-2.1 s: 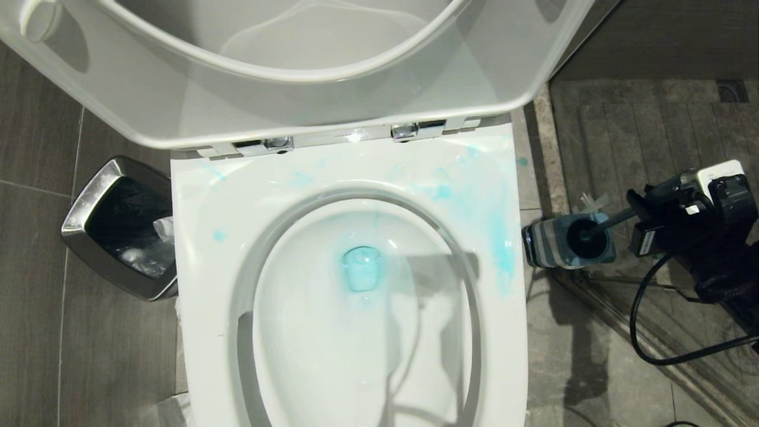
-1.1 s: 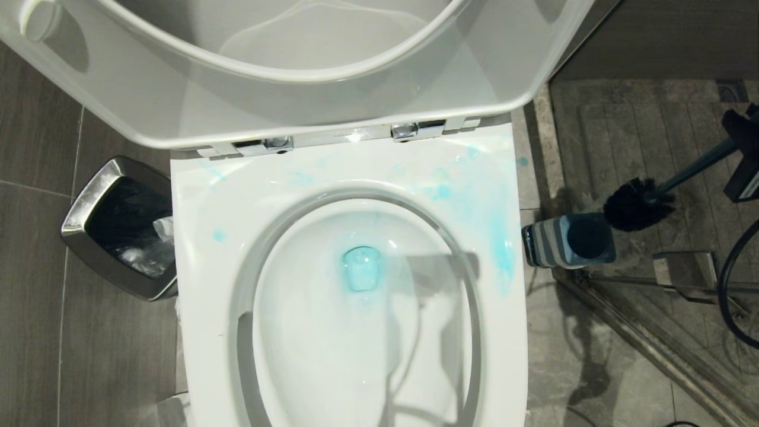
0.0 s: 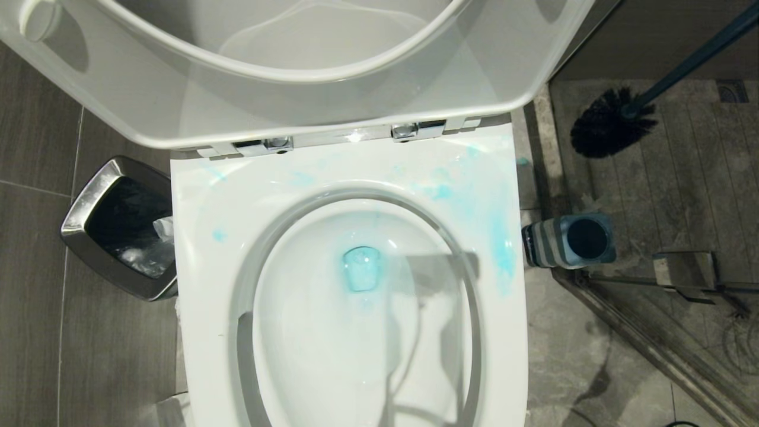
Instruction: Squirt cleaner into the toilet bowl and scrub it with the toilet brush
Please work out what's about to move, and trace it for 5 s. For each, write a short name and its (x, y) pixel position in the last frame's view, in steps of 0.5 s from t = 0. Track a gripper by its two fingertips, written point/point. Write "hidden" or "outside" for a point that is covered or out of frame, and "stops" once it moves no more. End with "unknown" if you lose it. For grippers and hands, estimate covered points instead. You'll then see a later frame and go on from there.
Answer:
blue toilet brush with black bristles: (657, 90) (660, 118) (666, 143) (673, 163) (680, 167) (683, 163) (688, 175) (701, 207) (708, 240) (700, 263) (672, 258)

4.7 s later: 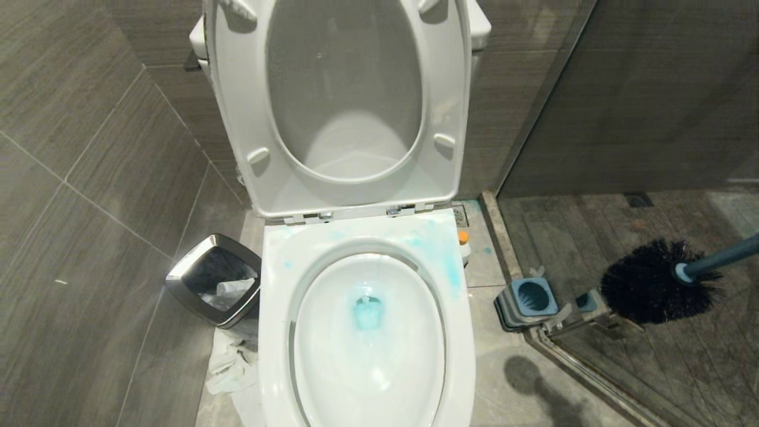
blue toilet brush with black bristles: (693, 270) (652, 244) (574, 164) (464, 188) (442, 189) (454, 186) (462, 187) (436, 200) (399, 220) (422, 200) (428, 204)
robot's right gripper: outside outside (558, 129)/(566, 120) (443, 160)/(452, 156) (431, 157)/(439, 154) (451, 157)/(458, 154) (462, 157)/(469, 154) (437, 174)/(444, 171) (382, 204)/(389, 200) (395, 175)/(403, 172) (447, 157)/(454, 154)

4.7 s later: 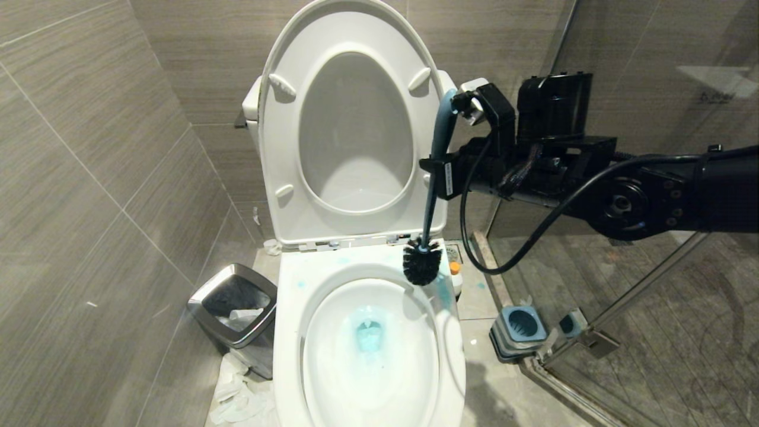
blue toilet brush with black bristles: (433, 191) (424, 216) (416, 241) (407, 237) (413, 190) (443, 190) (428, 208) (402, 218) (419, 192) (459, 190) (460, 206)
robot's right gripper: (425, 160)/(432, 157) (448, 167)/(455, 164) (435, 198)/(442, 194) (378, 202)/(386, 199) (411, 160)/(419, 157) (447, 162)/(454, 159) (432, 183)/(438, 181) (381, 190)/(388, 188) (418, 162)/(426, 160) (458, 161)/(465, 158) (455, 173)/(462, 171)

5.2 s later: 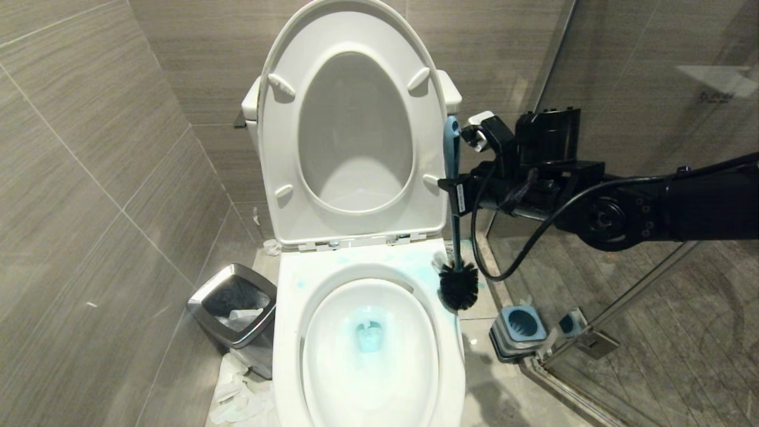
blue toilet brush with black bristles: (455, 217) (403, 230) (415, 201) (434, 189) (434, 206) (382, 219) (358, 234) (357, 254) (361, 275) (363, 286) (363, 284)
robot's right gripper: (443, 181)/(450, 178) (392, 198)/(399, 195) (395, 163)/(403, 160) (437, 161)/(444, 159) (430, 169)/(437, 167) (372, 191)/(380, 188) (350, 204)/(357, 201) (335, 231)/(342, 227) (351, 257)/(357, 254) (354, 256)/(360, 253) (356, 261)/(362, 257)

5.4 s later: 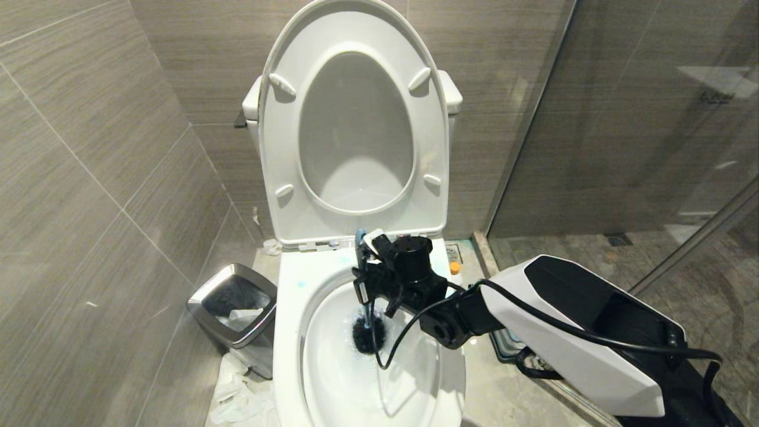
blue toilet brush with black bristles: (365, 294) (362, 286) (355, 272) (337, 286) (324, 317) (335, 341) (367, 332) (398, 322) (417, 298) (414, 269) (383, 266)
robot's right gripper: (357, 266)/(362, 263) (355, 259)/(361, 256) (348, 243)/(354, 239) (327, 251)/(333, 247) (305, 289)/(311, 284) (310, 320)/(317, 314) (345, 331)/(352, 324) (386, 304)/(392, 298) (413, 270)/(419, 266) (411, 241)/(417, 237) (380, 237)/(386, 233)

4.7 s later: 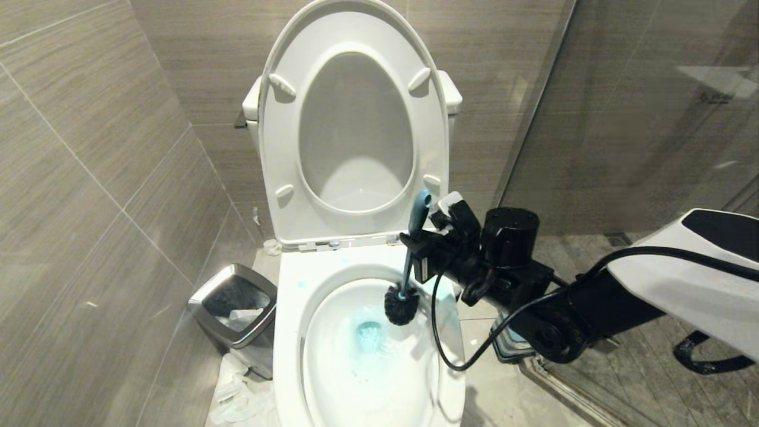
blue toilet brush with black bristles: (410, 261) (369, 269) (335, 299) (336, 342) (365, 347) (391, 310) (416, 273) (392, 270) (367, 267) (344, 278) (321, 315)
robot's right gripper: (404, 234)/(411, 230) (363, 243)/(369, 239) (321, 270)/(328, 265) (317, 318)/(324, 311) (352, 318)/(359, 311) (399, 285)/(405, 280) (409, 245)/(416, 241) (389, 237)/(395, 234) (368, 238)/(374, 235) (328, 244)/(334, 240) (297, 288)/(303, 283)

